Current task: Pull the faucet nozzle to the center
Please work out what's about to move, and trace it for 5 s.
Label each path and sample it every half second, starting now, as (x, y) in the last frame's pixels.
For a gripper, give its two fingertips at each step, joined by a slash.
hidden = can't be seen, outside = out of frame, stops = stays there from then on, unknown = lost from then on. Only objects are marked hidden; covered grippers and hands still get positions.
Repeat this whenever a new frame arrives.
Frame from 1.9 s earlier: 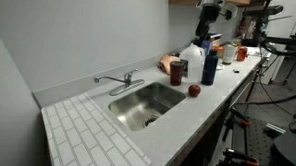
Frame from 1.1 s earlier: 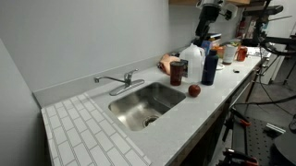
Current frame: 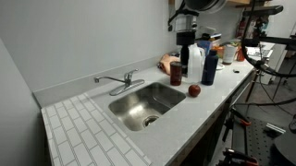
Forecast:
gripper: (185, 68)/(184, 73) (165, 70)/(167, 78) (163, 70)/(165, 78) (153, 67)/(154, 76) (129, 66)/(128, 74) (106, 63)/(104, 72) (100, 70)/(99, 79) (98, 75)/(98, 85) (99, 80)/(99, 89) (103, 79)/(101, 87) (110, 80)/(106, 88)

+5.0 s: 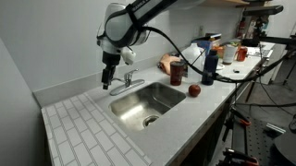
chrome faucet spout: (115, 80) (122, 81) (133, 80) (140, 77) stops
gripper: (110, 80)/(106, 88) (119, 81)/(114, 88) (130, 79)/(125, 87) (140, 75)/(135, 83) (143, 73)/(138, 80) (141, 61)/(136, 68) (142, 43)/(138, 50) (144, 32)/(139, 40) stops

